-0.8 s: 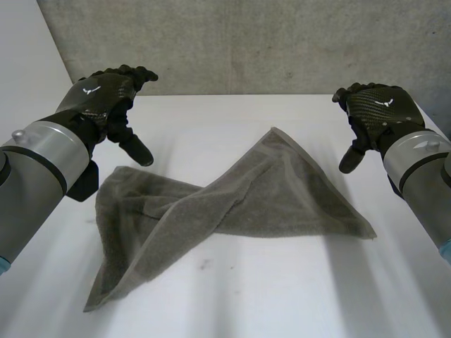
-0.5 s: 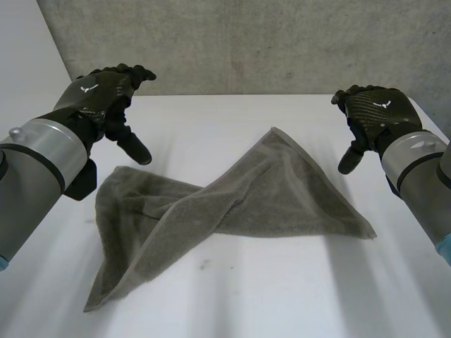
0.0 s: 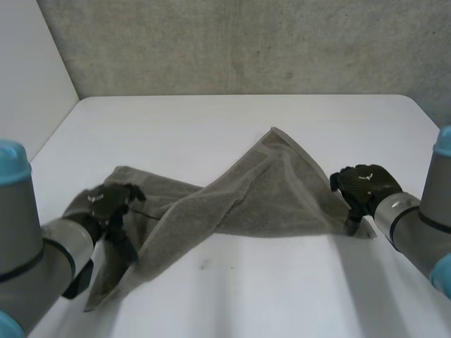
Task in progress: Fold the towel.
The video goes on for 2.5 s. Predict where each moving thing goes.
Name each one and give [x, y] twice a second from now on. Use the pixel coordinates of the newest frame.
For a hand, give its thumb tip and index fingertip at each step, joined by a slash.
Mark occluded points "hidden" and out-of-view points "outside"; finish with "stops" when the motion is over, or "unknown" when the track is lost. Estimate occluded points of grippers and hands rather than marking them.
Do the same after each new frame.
gray towel: [221, 209] [219, 208] [238, 202] [234, 226] [235, 204] [239, 170]
left hand: [135, 261]/[143, 198] [132, 276]/[140, 237] [111, 247]/[121, 220] [94, 169]/[103, 155] [109, 162]/[117, 151] [132, 174]/[139, 164]
right hand: [349, 232]/[333, 189] [356, 225]/[344, 199] [398, 211]/[384, 190] [423, 194]/[405, 173] [395, 203]/[376, 181] [354, 217]/[337, 196]

